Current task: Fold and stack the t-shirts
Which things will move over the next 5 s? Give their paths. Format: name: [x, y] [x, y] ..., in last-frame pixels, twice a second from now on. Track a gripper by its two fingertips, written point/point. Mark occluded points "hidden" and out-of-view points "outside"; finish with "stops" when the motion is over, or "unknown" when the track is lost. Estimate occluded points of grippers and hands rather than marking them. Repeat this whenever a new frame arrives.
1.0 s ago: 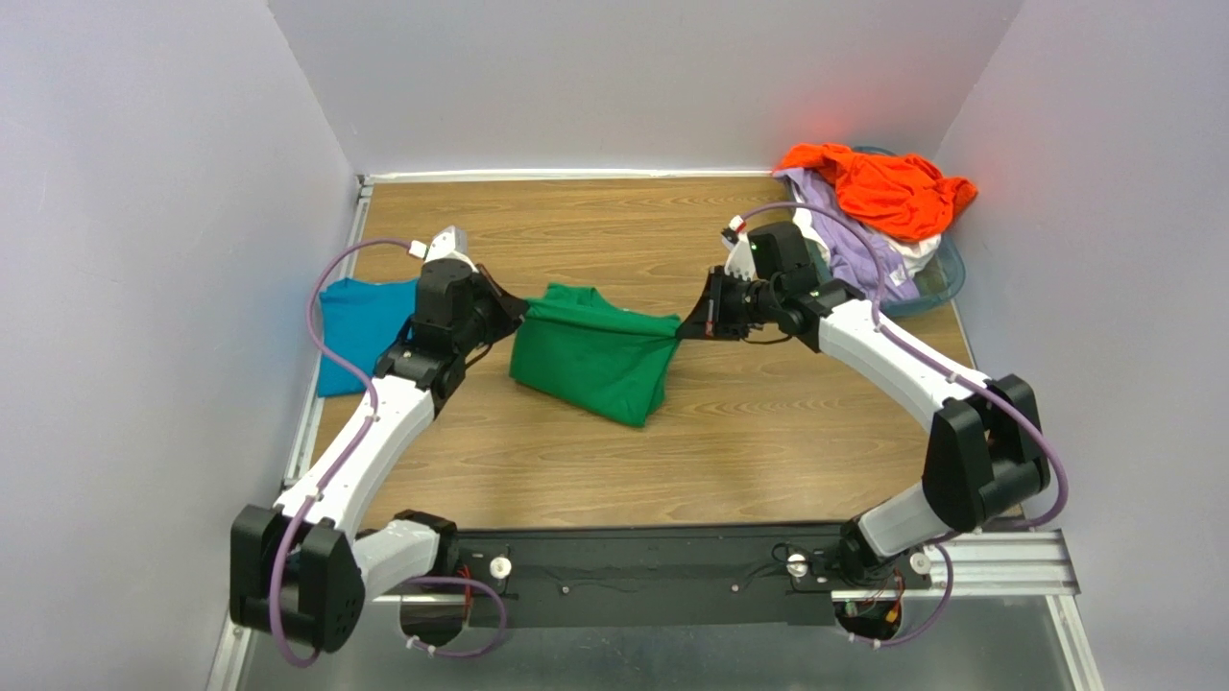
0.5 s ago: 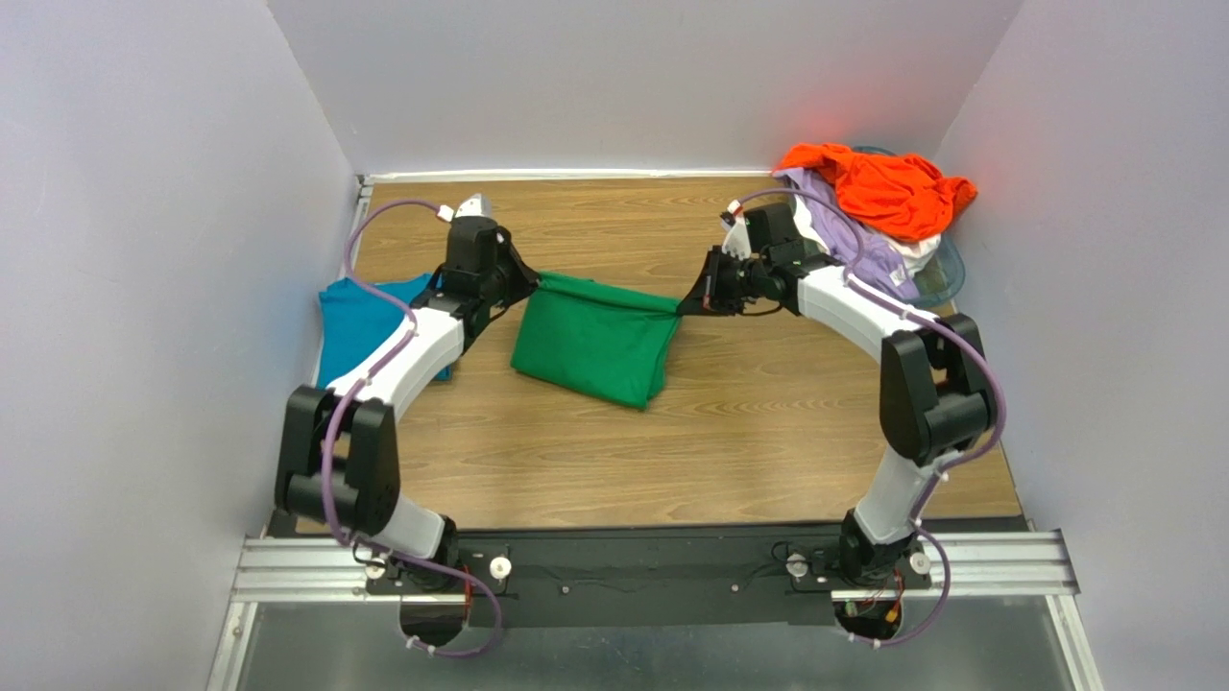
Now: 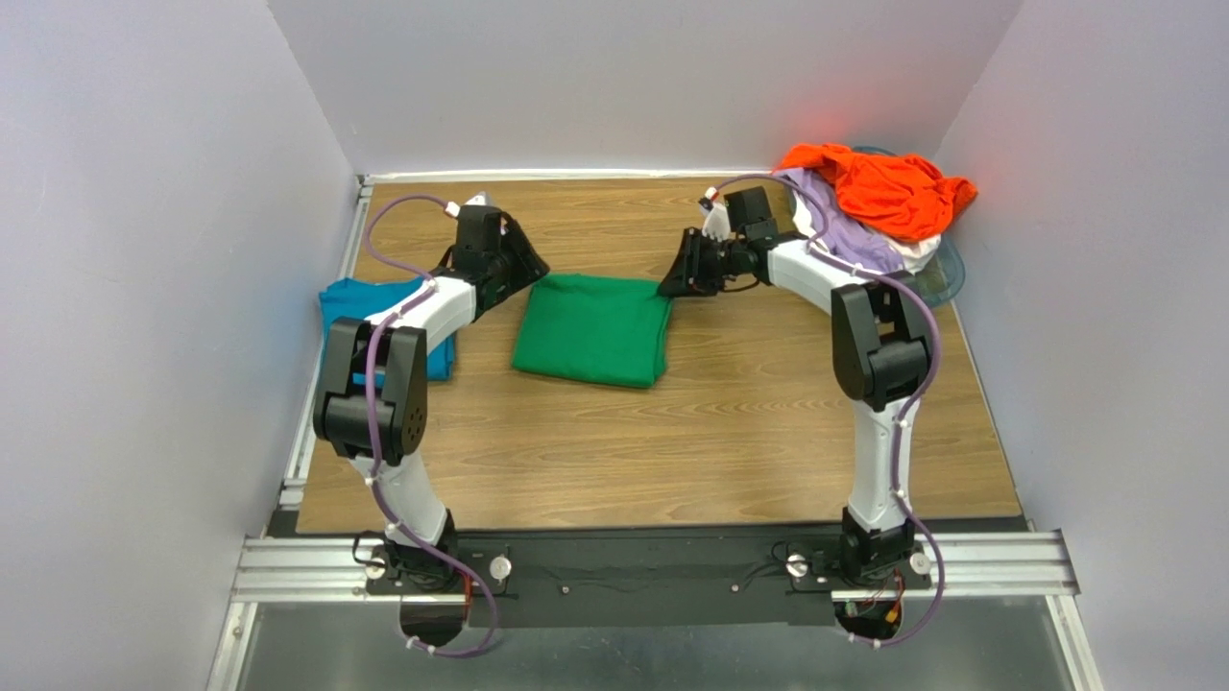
green t-shirt: [592, 330] [592, 330] [592, 332] [595, 338] [599, 338] [599, 338] [599, 338] [601, 338] [586, 336] [539, 329] [489, 321]
left gripper: [549, 269]/[543, 276] [526, 227]/[566, 276] [538, 257]/[580, 307] [540, 284]/[580, 336] [488, 250]/[540, 294] [515, 259]/[549, 310] [535, 263]/[558, 318] [544, 286]/[559, 324] [540, 308]/[545, 321] [500, 282]/[504, 293] [450, 250]/[455, 259]
right gripper: [661, 286]/[661, 294] [661, 238]/[628, 305] [628, 290]/[605, 359] [634, 299]/[613, 368] [676, 263]/[645, 326] [705, 322]/[709, 360] [715, 352]/[734, 380] stops

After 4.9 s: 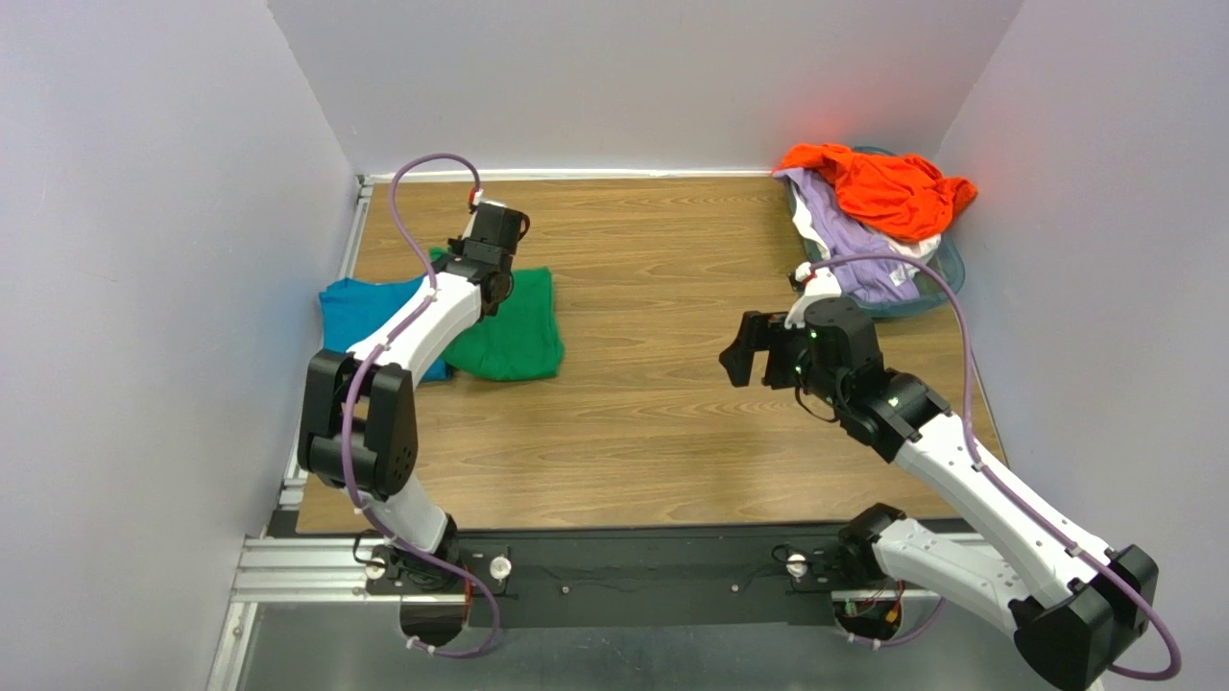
green t-shirt: [497, 322] [464, 318] [430, 312] [430, 309] [430, 304] [414, 310] [404, 316] [398, 320] [384, 329] stops
left gripper: [457, 253]/[463, 263] [428, 240]/[434, 249] [401, 222]/[405, 232] [401, 217]/[405, 227] [398, 212]/[402, 221] [373, 222]/[377, 231] [367, 228]/[371, 237] [361, 230]/[366, 238] [324, 264]/[350, 265] [271, 216]/[362, 191] [369, 223]/[434, 252]

